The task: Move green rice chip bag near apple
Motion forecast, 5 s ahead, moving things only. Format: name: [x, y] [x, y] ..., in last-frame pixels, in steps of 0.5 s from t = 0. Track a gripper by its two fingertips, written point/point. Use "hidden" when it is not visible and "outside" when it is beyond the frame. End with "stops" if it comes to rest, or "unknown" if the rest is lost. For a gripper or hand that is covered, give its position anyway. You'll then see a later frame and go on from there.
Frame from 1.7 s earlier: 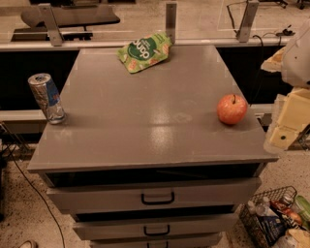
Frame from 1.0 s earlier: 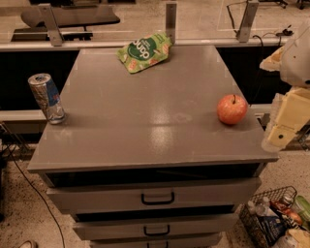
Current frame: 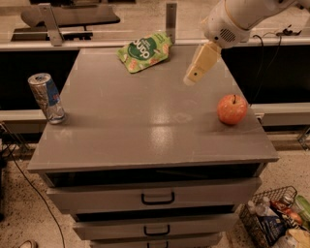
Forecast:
robot gripper: [188, 82]/[202, 25] [184, 83]/[203, 31] [178, 85]/[201, 43] [173, 82]/[198, 46] [165, 75]/[191, 44] [156, 67]/[182, 40] [149, 61]/[175, 37] [144, 58]/[170, 36] [142, 57]/[167, 36] [143, 53]/[159, 39] [146, 50]/[155, 41]

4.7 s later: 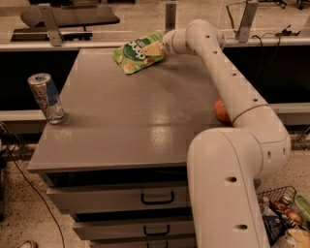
green rice chip bag: [139, 53] [140, 53] [141, 52] [145, 51] [158, 51] [161, 58] [168, 67] [176, 75] [185, 80] [192, 84] [197, 87]
robot gripper: [144, 51]/[156, 40] [146, 49]/[155, 41] [149, 47]/[154, 42] [155, 40]/[157, 37] [164, 30]/[166, 28] [169, 37]/[172, 34] [179, 45]/[181, 43] [190, 53]/[192, 51] [202, 61]/[204, 59] [212, 66]/[213, 64] [218, 71]/[220, 69]

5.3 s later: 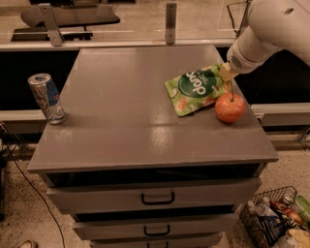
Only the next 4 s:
robot gripper: [221, 75]/[223, 72] [218, 78]/[224, 70] [216, 82]/[225, 68] [209, 86]/[232, 55] [211, 79]/[237, 43] [224, 73]/[258, 41] [222, 68]/[259, 43] [221, 58]/[260, 37] [225, 36]/[263, 20]

